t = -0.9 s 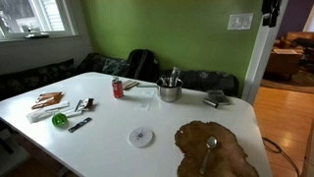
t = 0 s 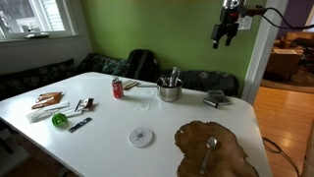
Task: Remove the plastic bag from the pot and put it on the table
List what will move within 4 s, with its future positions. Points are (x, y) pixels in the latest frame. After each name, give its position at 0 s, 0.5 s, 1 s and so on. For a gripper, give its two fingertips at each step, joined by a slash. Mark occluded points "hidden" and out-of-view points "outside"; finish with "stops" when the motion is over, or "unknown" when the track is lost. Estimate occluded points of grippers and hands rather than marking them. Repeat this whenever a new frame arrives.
clear plastic bag: (173, 80) (173, 80) (173, 80) (173, 80) (173, 80) (172, 81) (170, 78) (179, 76) (188, 73)
gripper: (227, 46)/(216, 48) (218, 46)/(206, 48) (191, 61)/(178, 62) (186, 64)/(173, 65) (183, 70)/(170, 70) (177, 74)/(170, 74) (173, 71)/(170, 71) (169, 54)/(165, 54) (185, 58)/(182, 58)

